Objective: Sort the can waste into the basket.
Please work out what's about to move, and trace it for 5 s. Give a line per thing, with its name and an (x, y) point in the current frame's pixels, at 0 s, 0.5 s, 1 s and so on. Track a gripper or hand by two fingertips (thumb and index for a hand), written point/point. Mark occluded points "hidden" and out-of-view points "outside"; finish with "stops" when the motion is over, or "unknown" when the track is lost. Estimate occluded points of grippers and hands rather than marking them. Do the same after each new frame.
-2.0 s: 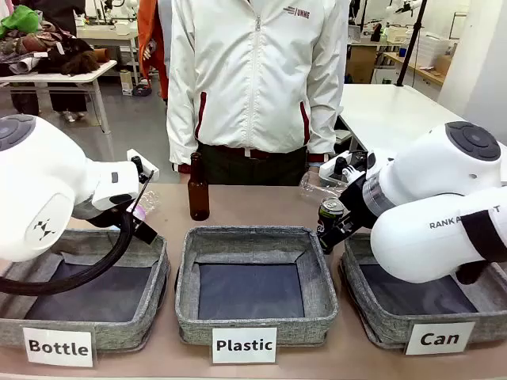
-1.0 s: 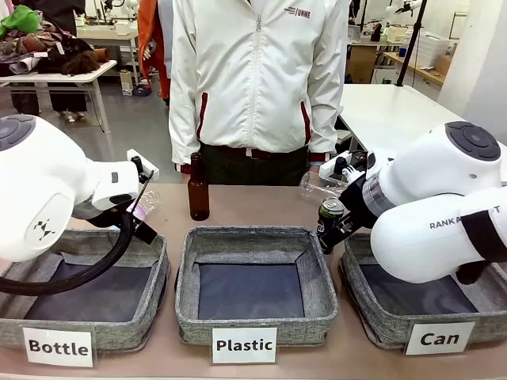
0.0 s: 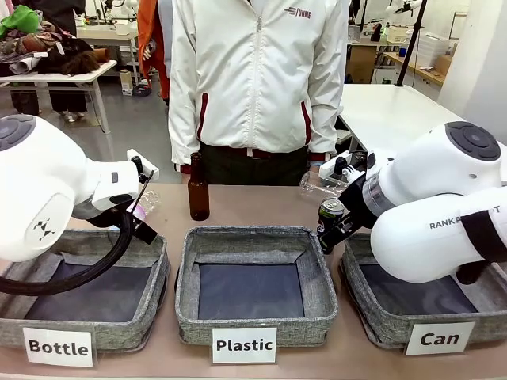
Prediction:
amber glass bottle: hidden hidden (410, 178) (410, 178) (410, 178) (406, 175) (389, 161) (372, 146) (268, 121) (216, 98) (179, 118)
hand on the left: (191, 192)/(185, 201) (193, 192)/(186, 201) (200, 189)/(194, 199) (205, 187)/(199, 198) (203, 188)/(197, 199) (200, 189)/(194, 200) (204, 184)/(197, 196) (207, 179)/(200, 192) (255, 121)/(255, 144) (218, 106)/(213, 126) (205, 112)/(199, 129)
hand on the right: (307, 187)/(311, 197) (308, 187)/(313, 197) (311, 188)/(316, 198) (314, 188)/(319, 198) (331, 177)/(340, 181) (366, 155)/(382, 149) (370, 147)/(388, 147) (374, 140)/(393, 144) (261, 107)/(257, 118) (275, 128)/(275, 143) (287, 143)/(289, 160)
robot's left gripper: (151, 241)/(123, 223) (153, 229)/(124, 212) (108, 205)/(76, 201) outside outside outside outside outside (33, 141)/(14, 163) (44, 139)/(22, 161) (29, 127)/(14, 153)
robot's right gripper: (350, 222)/(323, 241) (358, 214)/(330, 232) (411, 206)/(386, 205) outside outside outside stops

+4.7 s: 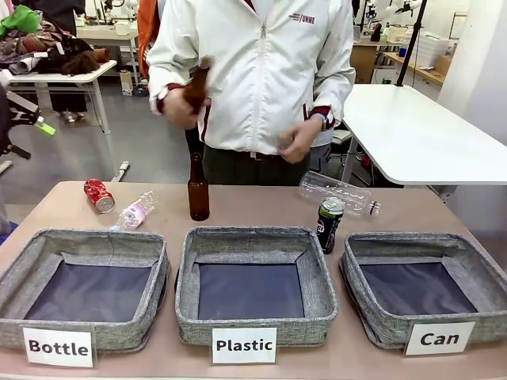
amber glass bottle: (196, 89) (168, 137) (141, 184) (113, 231) (86, 279) (82, 288) (87, 287) (89, 286) stops
small plastic bottle with pink label: (135, 213) (135, 213) (135, 213) (135, 213) (135, 213) (135, 213) (135, 213) (135, 213) (135, 213) (134, 214) (141, 199)
hand on the left: (203, 100)/(196, 119) (206, 120)/(200, 137) (210, 140)/(204, 155) (213, 160)/(207, 172) (216, 180)/(211, 190) (195, 189)/(189, 199) (190, 191)/(184, 200) (178, 188)/(162, 199) (162, 184)/(134, 197) (151, 197)/(113, 208) (154, 201)/(118, 209)
hand on the right: (280, 136)/(282, 154) (291, 148)/(293, 164) (302, 160)/(304, 174) (313, 172)/(315, 185) (323, 184)/(327, 195) (296, 185)/(300, 196) (292, 185)/(296, 195) (294, 184)/(298, 194) (296, 184)/(301, 194) (300, 183)/(305, 194) (305, 183)/(310, 194)
robot's left gripper: (54, 134)/(33, 155) outside outside outside outside outside (87, 164)/(63, 182) (68, 162)/(41, 176) (71, 166)/(48, 176) (73, 159)/(71, 150) outside

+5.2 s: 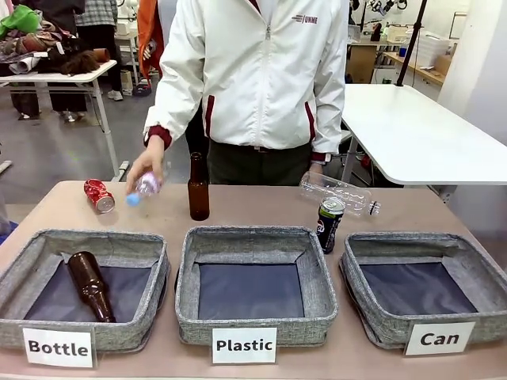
small plastic bottle with pink label: (148, 184) (207, 108) (242, 130) (264, 161) (256, 198) (244, 226) (263, 255) (281, 273) (290, 283) stops
hand on the left: (161, 183)/(128, 192) (204, 94)/(185, 118) (237, 119)/(230, 149) (260, 152)/(250, 187) (256, 188)/(229, 217) (259, 210)/(215, 231) (266, 216)/(215, 242) (276, 192)/(239, 212) (264, 177)/(242, 191) (217, 186)/(205, 197) (190, 192)/(183, 201)
hand on the right: (307, 184)/(311, 194) (308, 185)/(313, 196) (311, 185)/(315, 196) (313, 185)/(317, 196) (313, 185)/(318, 195) (314, 184)/(318, 195) (313, 184)/(318, 195) (311, 185)/(315, 195) (306, 185)/(310, 196) (298, 185)/(302, 196) (294, 186)/(297, 196)
robot's left gripper: outside outside outside (9, 177)/(48, 171) (46, 184)/(79, 180) (59, 182)/(92, 175) (79, 185)/(107, 171) (88, 197)/(113, 182) (90, 205)/(114, 190) (102, 200)/(104, 199) (99, 200)/(102, 198)

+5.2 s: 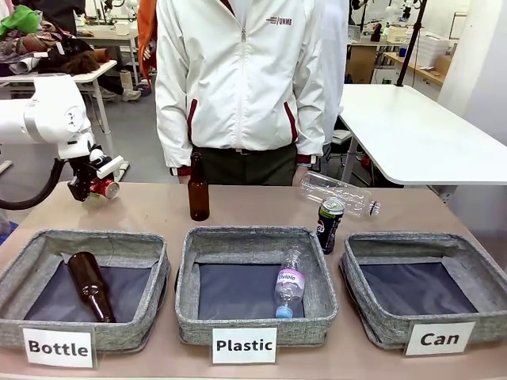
large clear plastic bottle: (338, 194) (338, 194) (339, 194) (336, 186) (314, 143) (279, 176) (265, 240) (240, 280) stops
dented red can: (100, 186) (44, 158) (7, 149) (23, 150) (68, 146) (131, 149) (86, 156) (65, 182) (120, 180) (239, 164) (337, 189)
hand on the left: (190, 192)/(184, 202) (189, 193)/(183, 203) (194, 192)/(187, 202) (199, 191)/(193, 200) (199, 189)/(193, 199) (202, 184)/(196, 194) (204, 179)/(199, 190) (204, 180)/(198, 191) (200, 184)/(193, 194) (192, 188)/(185, 198) (189, 191)/(183, 200)
hand on the right: (293, 186)/(297, 196) (316, 175)/(328, 180) (335, 169)/(357, 174) (322, 182)/(360, 185) (316, 146)/(331, 159) (289, 171)/(298, 196) (276, 205)/(297, 237) (276, 195)/(288, 233) (281, 174)/(286, 205) (277, 165)/(281, 174) (288, 184)/(296, 193)
robot's left gripper: (98, 201)/(100, 199) (57, 181)/(57, 181) outside (13, 175)/(13, 175) (58, 175)/(58, 175) (140, 178)/(140, 178) (83, 184)/(83, 184) (62, 213)/(62, 213) (120, 210)/(120, 210) (244, 192)/(244, 192) (356, 211)/(356, 211)

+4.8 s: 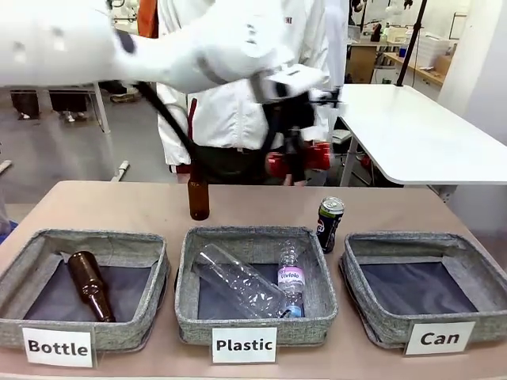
dented red can: (299, 160) (392, 232) (414, 251) (411, 274) (408, 297) (412, 302) stops
dark brown glass bottle: (198, 189) (198, 189) hidden hidden hidden (198, 189) (204, 188) (221, 171) (232, 150) (208, 162) (151, 220)
hand on the left: (189, 191)/(183, 200) outside outside outside outside outside outside (236, 169)/(222, 186) (247, 146)/(231, 173) (216, 155)/(201, 179) (138, 213)/(150, 235)
hand on the right: (285, 184)/(295, 192) (293, 184)/(299, 195) (295, 184)/(301, 195) (302, 186)/(308, 196) (309, 188)/(314, 198) (321, 187)/(325, 197) (319, 188)/(324, 199) (310, 190)/(315, 201) (305, 191)/(310, 201) stops
robot's left gripper: (313, 186)/(313, 186) (397, 259)/(397, 259) (415, 278)/(415, 278) (431, 289)/(424, 265) (433, 282)/(427, 261) (445, 268)/(429, 239) (490, 183)/(436, 173) (363, 149)/(315, 153) (162, 140)/(136, 163) outside outside

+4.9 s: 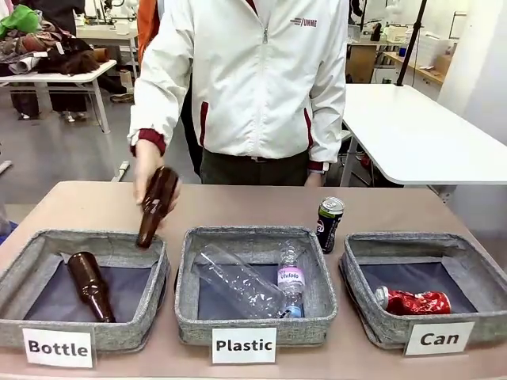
dark brown glass bottle: (157, 205) (125, 279) (132, 278) (132, 280) stops
hand on the left: (139, 201)/(161, 224) (135, 263)/(107, 279) (142, 259)/(113, 274) (172, 211)/(156, 224) (188, 187)/(180, 198) (184, 192)/(177, 202) (186, 193)/(179, 202) (194, 192)/(188, 202) (203, 191)/(197, 201) (212, 189)/(205, 199) (215, 188)/(209, 198)
hand on the right: (305, 188)/(311, 198) (305, 185)/(311, 196) (303, 186)/(309, 196) (295, 188)/(301, 198) (288, 189)/(294, 199) (286, 189)/(292, 199) (290, 190)/(295, 200) (297, 190)/(302, 200) (304, 189)/(309, 200) (310, 190)/(316, 200) (312, 190)/(318, 200)
robot's left gripper: outside outside outside outside (65, 175)/(67, 203) (96, 182)/(102, 209) stops
robot's right gripper: outside outside outside outside outside outside outside outside (443, 182)/(436, 194) (414, 190)/(414, 205) (402, 186)/(410, 204)

